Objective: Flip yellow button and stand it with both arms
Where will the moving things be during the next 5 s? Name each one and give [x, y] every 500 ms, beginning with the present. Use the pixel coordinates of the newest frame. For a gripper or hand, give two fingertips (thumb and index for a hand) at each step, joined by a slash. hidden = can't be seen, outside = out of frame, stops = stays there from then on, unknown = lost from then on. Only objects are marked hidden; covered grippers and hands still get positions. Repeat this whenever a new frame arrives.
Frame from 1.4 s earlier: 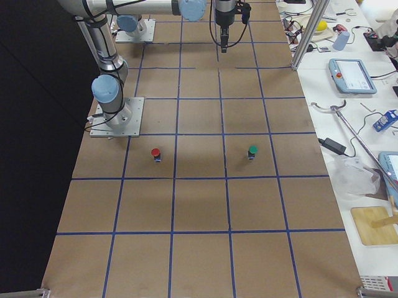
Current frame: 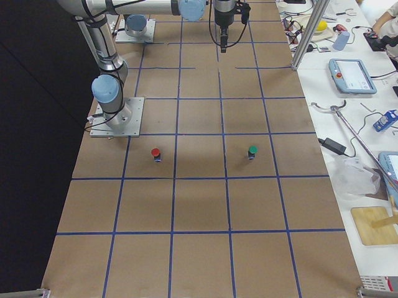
robot's left gripper: outside/[207, 5] outside/[202, 6] [205, 2]/[198, 6] [205, 6]/[197, 9] [203, 9]/[196, 12] [202, 10]/[195, 13] [201, 12]/[198, 13] [205, 9]/[203, 10] [211, 12]/[210, 13] [214, 19]/[216, 18] [213, 12]/[216, 8]
robot's right gripper: [224, 39]/[223, 52] [224, 39]/[223, 52] [224, 38]/[223, 52] [224, 38]/[223, 52] [224, 38]/[223, 52] [224, 38]/[223, 52] [224, 38]/[223, 52] [224, 38]/[223, 52] [224, 38]/[224, 52] [227, 43]/[225, 58] [231, 51]/[227, 67]

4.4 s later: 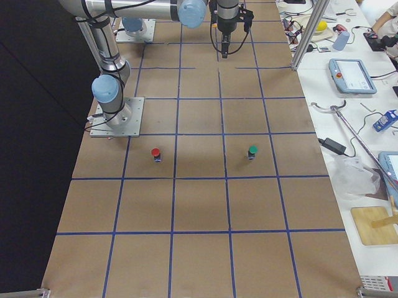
robot's left gripper: [214, 19]/[215, 18] [213, 13]/[216, 9] [208, 9]/[213, 3] stops
robot's right gripper: [227, 43]/[225, 57] [230, 50]/[227, 65] [236, 55]/[230, 72] [237, 26]/[229, 46] [228, 9]/[216, 27] [216, 2]/[204, 19] outside/[203, 15] [214, 0]/[205, 14] [217, 0]/[208, 14] [216, 2]/[209, 13] [215, 4]/[210, 12]

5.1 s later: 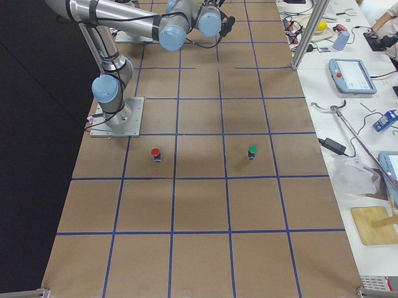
yellow button: hidden hidden [210, 52] [207, 65] [202, 92] [200, 120] [198, 143] [197, 145] [197, 149] [197, 152] [197, 153]
robot's left gripper: [208, 9]/[213, 3] [206, 12]/outside [207, 14]/[218, 1] [214, 20]/[224, 14] [214, 14]/[220, 16] outside/[206, 5] outside stops
robot's right gripper: [215, 4]/[210, 11] [216, 4]/[211, 12] [217, 24]/[213, 33] [211, 59]/[209, 67] [206, 86]/[207, 93] [202, 114]/[205, 121] [201, 139]/[203, 145] [198, 141]/[202, 147] [196, 139]/[204, 142] [194, 146]/[203, 148] [194, 148]/[203, 149]

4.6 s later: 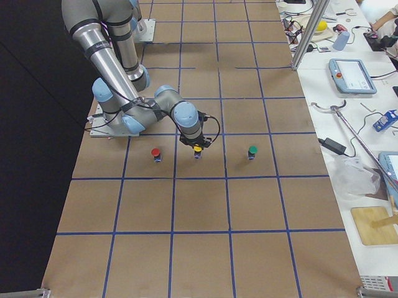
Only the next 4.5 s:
human hand: outside outside outside outside outside outside outside [354, 11]/[349, 10] [359, 11]/[353, 9] [363, 10]/[355, 8]
robot's right gripper: [195, 147]/[203, 148] [192, 148]/[205, 150] [193, 142]/[211, 147] [198, 117]/[215, 126] [208, 84]/[222, 97] [214, 58]/[223, 72] [217, 44]/[220, 58] [225, 38]/[225, 52] stops

